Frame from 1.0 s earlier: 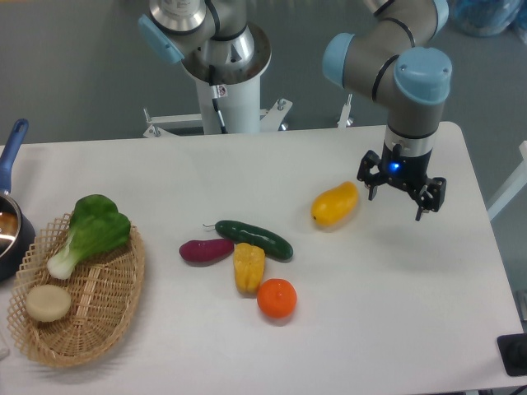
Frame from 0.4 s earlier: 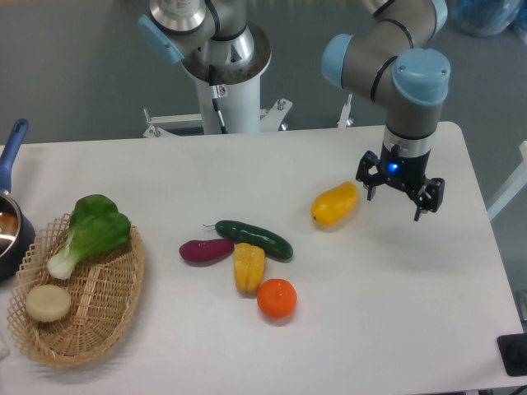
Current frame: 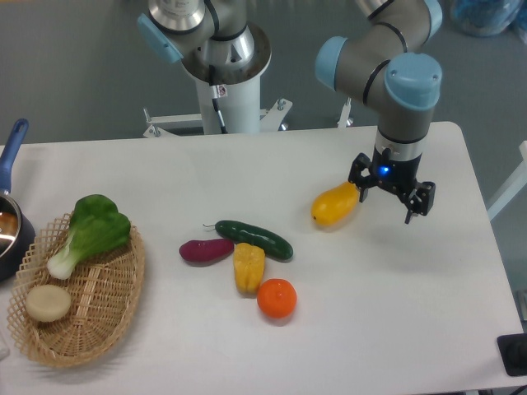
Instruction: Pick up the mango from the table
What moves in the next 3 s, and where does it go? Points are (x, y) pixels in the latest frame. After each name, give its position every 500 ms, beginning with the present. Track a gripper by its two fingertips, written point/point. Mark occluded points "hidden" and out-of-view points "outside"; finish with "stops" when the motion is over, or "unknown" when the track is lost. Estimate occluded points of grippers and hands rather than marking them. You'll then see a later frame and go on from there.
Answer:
gripper: (407, 220)/(365, 201) (389, 214)/(350, 194) (374, 208)/(337, 188) (364, 201)/(328, 181) (356, 206)/(321, 185) (350, 212)/(322, 194) (359, 213)/(341, 203)

